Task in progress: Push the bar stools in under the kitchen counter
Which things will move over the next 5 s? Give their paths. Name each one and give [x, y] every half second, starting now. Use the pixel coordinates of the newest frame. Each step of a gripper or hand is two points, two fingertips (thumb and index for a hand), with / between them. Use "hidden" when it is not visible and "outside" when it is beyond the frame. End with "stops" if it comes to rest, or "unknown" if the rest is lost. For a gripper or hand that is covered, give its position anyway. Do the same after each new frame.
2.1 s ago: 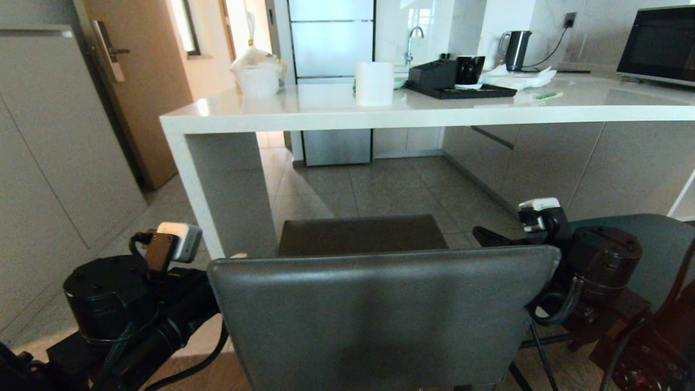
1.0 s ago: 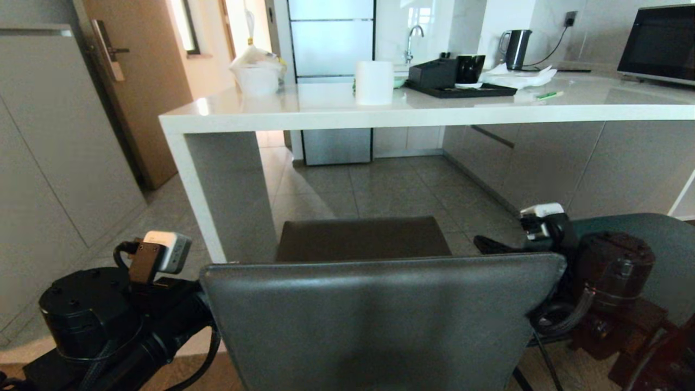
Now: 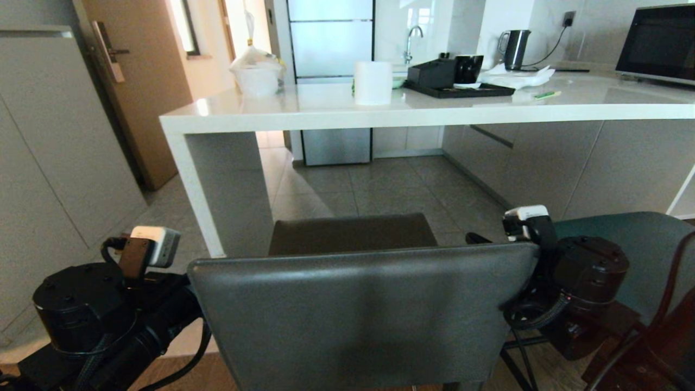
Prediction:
gray leather bar stool: [364, 318] [365, 316] [387, 306] [390, 305] [383, 304] [378, 313] [371, 318] [364, 321] [357, 323] stops
teal leather bar stool: [635, 302] [635, 302] [635, 302] [635, 302] [635, 302] [643, 318] hidden hidden hidden hidden hidden
plastic bag with food container: [257, 72] [257, 72] [257, 72] [257, 72] [257, 72] [253, 73] [244, 76] [231, 80] [219, 83] [211, 86] [211, 86]
robot's left gripper: [247, 260]/[249, 260] [254, 260]/[255, 260] [261, 226]/[262, 226] [252, 222]/[253, 222] [245, 227]/[246, 227] [246, 231]/[247, 232] [248, 231]/[250, 232] [248, 231]/[250, 231] [250, 231]/[251, 231] [243, 249]/[245, 250] [218, 264]/[219, 264]
robot's right gripper: [446, 226]/[448, 226] [447, 221]/[448, 221] [471, 223]/[472, 223] [466, 213]/[468, 213] [459, 217]/[460, 217] [458, 219]/[459, 218] [457, 219]/[458, 219] [456, 222]/[457, 221] [456, 223]/[458, 223] [451, 232]/[452, 231] [458, 249]/[459, 249]

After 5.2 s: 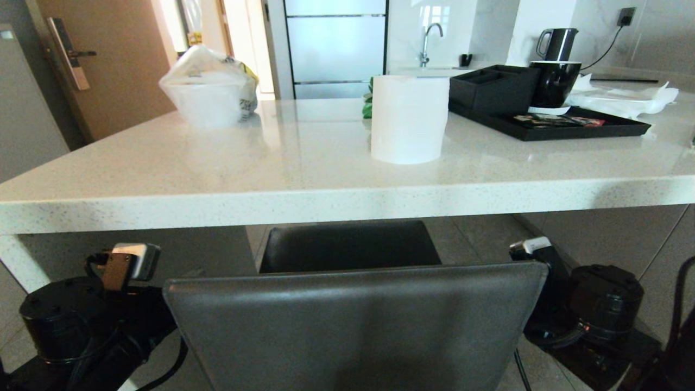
gray leather bar stool: [355, 324] [355, 327] [354, 323] [356, 321] [361, 313] [366, 305] [366, 304] [366, 303] [366, 301] [365, 291] [360, 267]
teal leather bar stool: hidden hidden hidden hidden hidden [684, 353] [684, 353] [684, 353] [684, 353] [670, 347] [645, 330]
plastic bag with food container: [211, 86] [211, 86] [211, 86] [211, 86] [220, 83] [231, 80] [231, 80] [231, 80] [231, 80] [237, 79] [246, 76]
robot's left gripper: [199, 263]/[201, 263] [216, 265]/[218, 265] [224, 255]/[226, 255] [194, 255]/[196, 255] [171, 259]/[173, 259] [170, 260]/[172, 260] [175, 261]/[176, 261] [177, 259]/[179, 259] [159, 251]/[161, 251] [123, 259]/[125, 259] [109, 263]/[112, 263]
robot's right gripper: [467, 256]/[468, 255] [452, 260]/[454, 259] [449, 252]/[450, 251] [460, 255]/[462, 254] [481, 252]/[482, 251] [485, 249]/[486, 249] [472, 254]/[474, 253] [466, 244]/[468, 244] [480, 265]/[482, 265] [511, 269]/[513, 269] [516, 267]/[517, 267]

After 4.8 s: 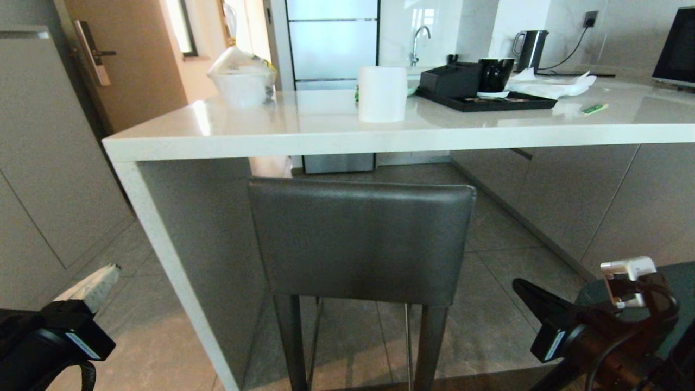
gray leather bar stool: [363, 279] [357, 251] [353, 231] [352, 226] stops
teal leather bar stool: [652, 339] [634, 316] [616, 296] [608, 290] [603, 287] stops
plastic bag with food container: [243, 77] [251, 74] [260, 72] stops
robot's left gripper: [113, 262]/[115, 262] [111, 271]/[113, 271] [104, 283]/[106, 283] [70, 260]/[72, 260] outside outside outside outside outside outside outside
robot's right gripper: [515, 268]/[516, 267] [518, 266]/[520, 266] [526, 261]/[528, 261] [571, 238]/[573, 238] outside outside outside outside outside outside outside

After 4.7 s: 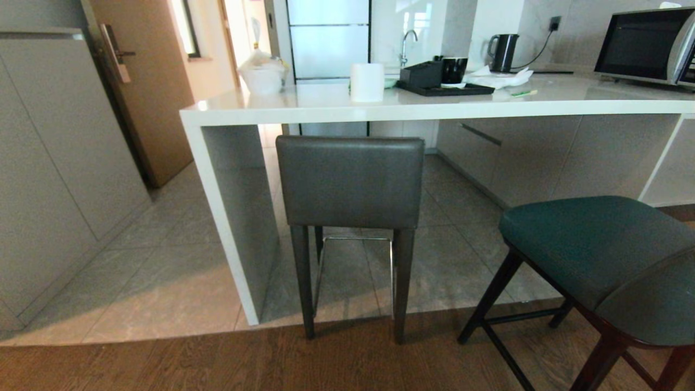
gray leather bar stool: [351, 222] [351, 222] [351, 222] [350, 217] [350, 212] [345, 212] [327, 212] [299, 213] [271, 213] [247, 213] [223, 213]
teal leather bar stool: [599, 285] [599, 285] [599, 285] [593, 281] [586, 277] [584, 277] [573, 277] [557, 277] [539, 277] [507, 277] [460, 277]
plastic bag with food container: [264, 72] [264, 72] [264, 72] [265, 71] [266, 71] [262, 71] [248, 71] [224, 71] [200, 71] [177, 71] [154, 72]

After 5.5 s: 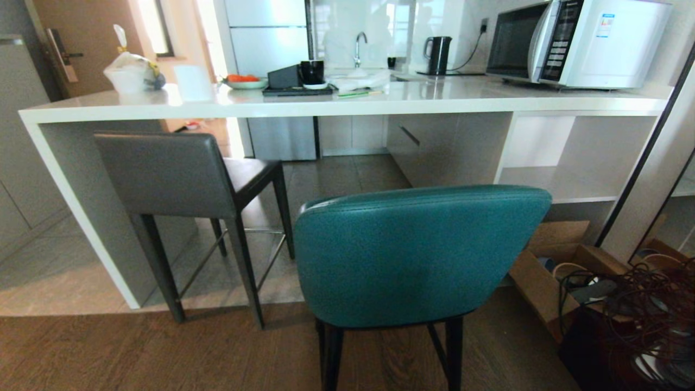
gray leather bar stool: [200, 213] [175, 214] [165, 214] stops
teal leather bar stool: [410, 277] [355, 277] [328, 278] stops
plastic bag with food container: [134, 73] [114, 74] [104, 75] stops
hand on the left: outside outside outside outside outside outside outside outside [60, 85]/[57, 91] [26, 102]/[23, 109] outside
hand on the right: outside outside outside outside outside [161, 61]/[160, 65] [172, 65]/[175, 69] [167, 69]/[171, 73] [121, 57]/[122, 62] [67, 32]/[63, 35] [79, 42]/[81, 44]
robot's left gripper: outside outside outside outside outside [41, 306]/[44, 308] [181, 296]/[183, 297] [205, 292]/[207, 293] [207, 300]/[209, 302] [212, 298]/[214, 300] [221, 289]/[223, 291]
robot's right gripper: outside outside outside outside outside outside [566, 221]/[567, 221] [487, 199]/[489, 198] [467, 246]/[469, 245] [450, 268]/[451, 267] [447, 258]/[448, 258]

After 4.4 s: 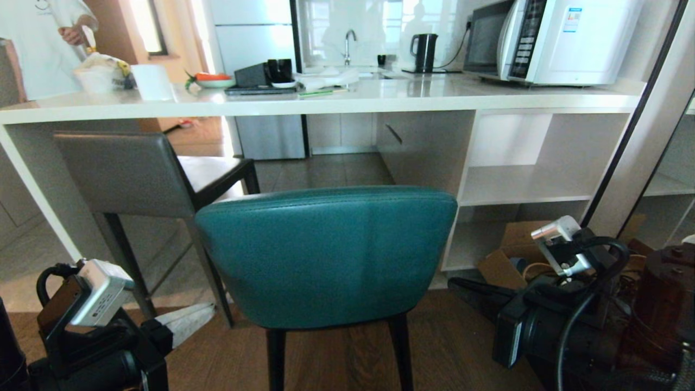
gray leather bar stool: [165, 214] [165, 214] [165, 214] [165, 214] [165, 214] [161, 217] [142, 230] [124, 244] [109, 255] [106, 257] [104, 258]
teal leather bar stool: [328, 278] [328, 278] [328, 278] [328, 278] [328, 278] [327, 278] [324, 276] [321, 274] [318, 278] [314, 297] [311, 316]
hand on the right: [64, 30]/[60, 34] [77, 40]/[78, 42] [89, 50]/[96, 51] outside outside outside outside outside outside outside outside
robot's left gripper: [211, 298]/[212, 300] [219, 295]/[221, 296] [226, 281]/[227, 282] [225, 285]/[226, 286] [224, 287]/[226, 288] [221, 286]/[223, 287] [221, 287]/[222, 288] [220, 286]/[221, 286] [219, 292]/[221, 293] [205, 303]/[206, 304] [165, 349]/[167, 350]
robot's right gripper: [450, 267]/[451, 266] [450, 265]/[452, 264] [442, 248]/[444, 247] [449, 243]/[450, 242] [448, 242]/[450, 241] [443, 239]/[445, 238] [443, 240]/[445, 240] [443, 240]/[444, 240] [444, 241]/[445, 240] [453, 255]/[454, 255] [500, 284]/[501, 284]

